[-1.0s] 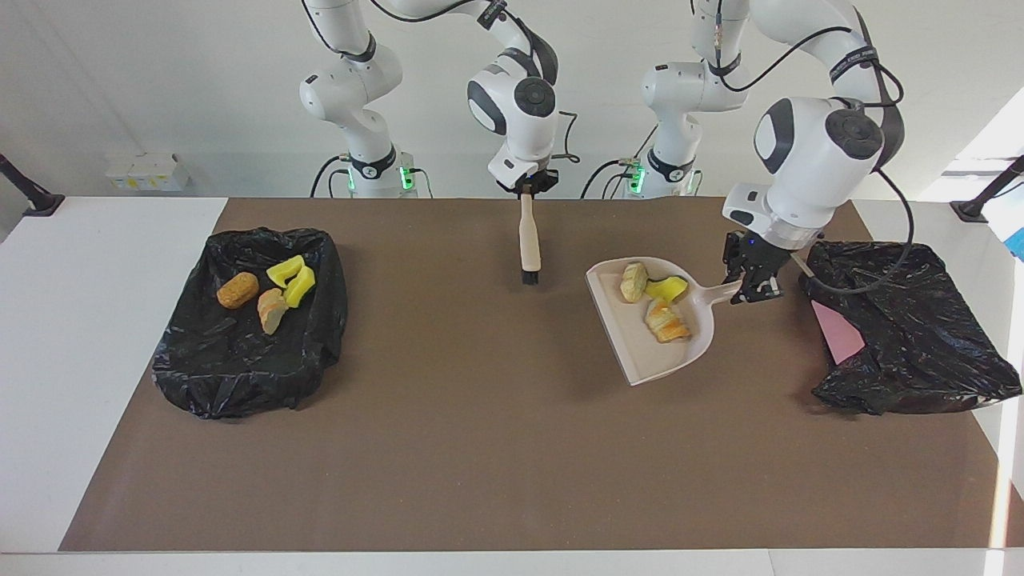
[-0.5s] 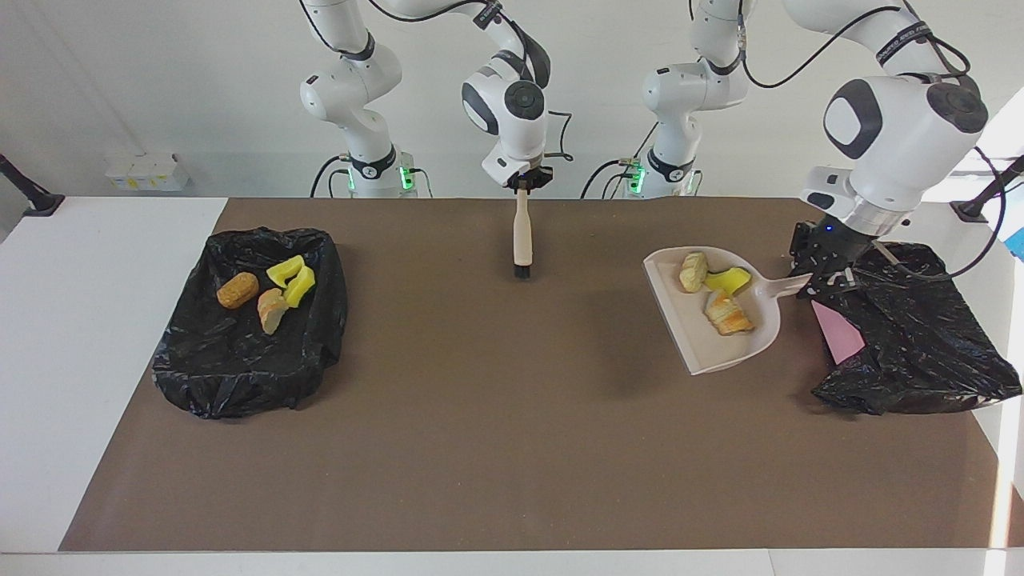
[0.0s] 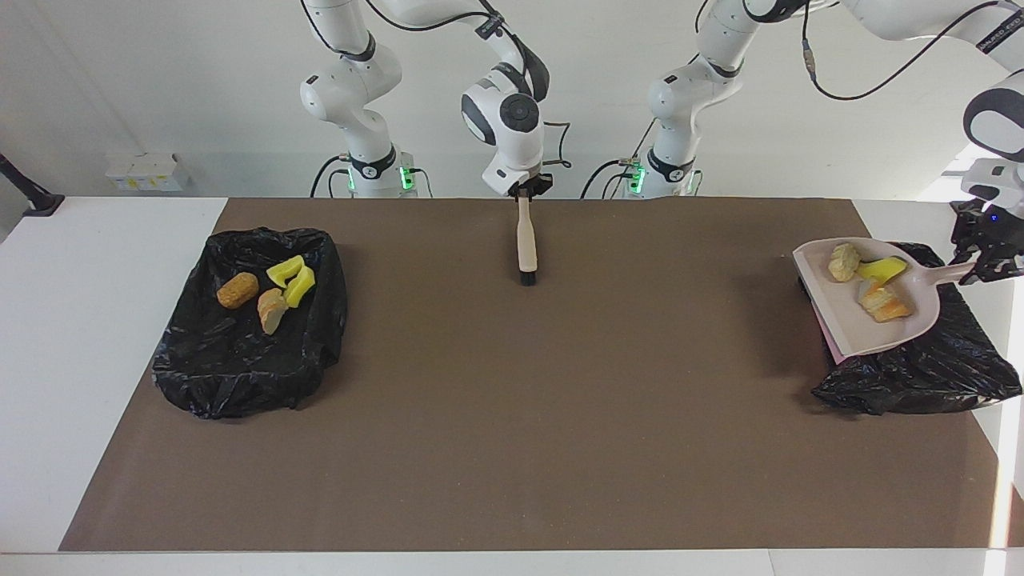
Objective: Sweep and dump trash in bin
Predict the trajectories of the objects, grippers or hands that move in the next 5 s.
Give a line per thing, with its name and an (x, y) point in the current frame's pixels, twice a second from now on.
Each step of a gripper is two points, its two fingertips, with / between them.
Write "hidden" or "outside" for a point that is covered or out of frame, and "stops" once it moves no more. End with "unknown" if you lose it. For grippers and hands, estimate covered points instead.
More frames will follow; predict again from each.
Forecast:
pale pink dustpan: (872, 294) (942, 294) (966, 301) (984, 270) (922, 277) (859, 294) (807, 309) (713, 319) (655, 331) (554, 368) (538, 374)
pale rounded food scrap: (843, 261) (899, 261) (887, 288) (902, 286) hidden hidden (902, 286) stops
yellow sponge scrap: (882, 269) (956, 266) (949, 286) (904, 325) stops
golden bread piece: (883, 302) (955, 301) (910, 324) (865, 315) (864, 315) hidden hidden (864, 315) stops
robot's left gripper: (953, 268)/(963, 281) outside outside outside outside (882, 224)/(900, 231) (779, 239)/(797, 243) (698, 244)/(715, 247) (611, 270)/(627, 272) (554, 296)/(569, 298) (529, 311)/(549, 312)
robot's right gripper: (518, 200)/(529, 199) (513, 200)/(542, 199) (448, 200)/(490, 202) (364, 194)/(412, 199) (300, 194)/(353, 208) (274, 205)/(328, 219) stops

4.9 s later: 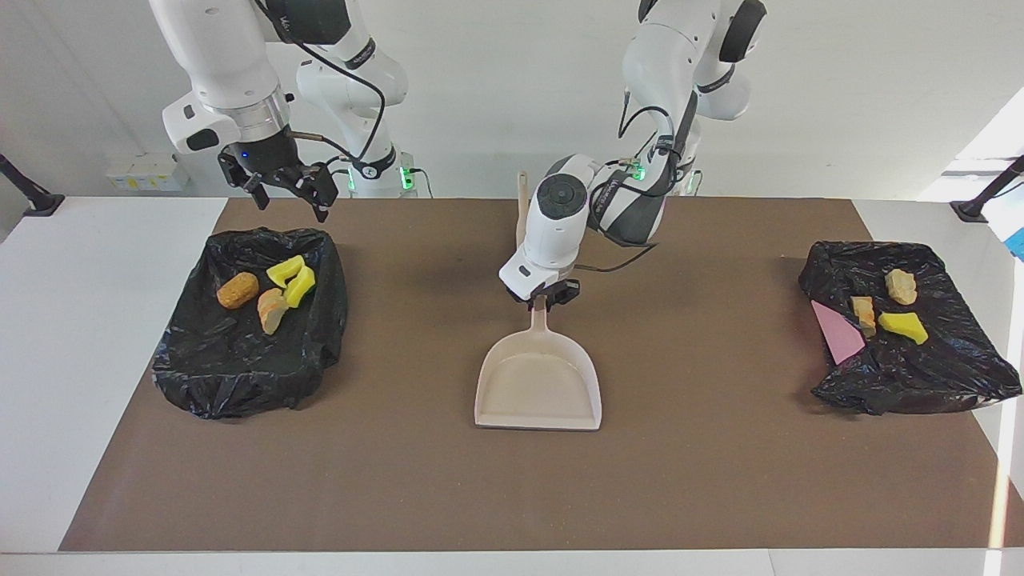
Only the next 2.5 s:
robot's left gripper: (530, 309)/(545, 310) (554, 315)/(600, 313) (658, 331)/(706, 328) (729, 302)/(781, 305) (750, 260)/(803, 264) (753, 234)/(808, 238)

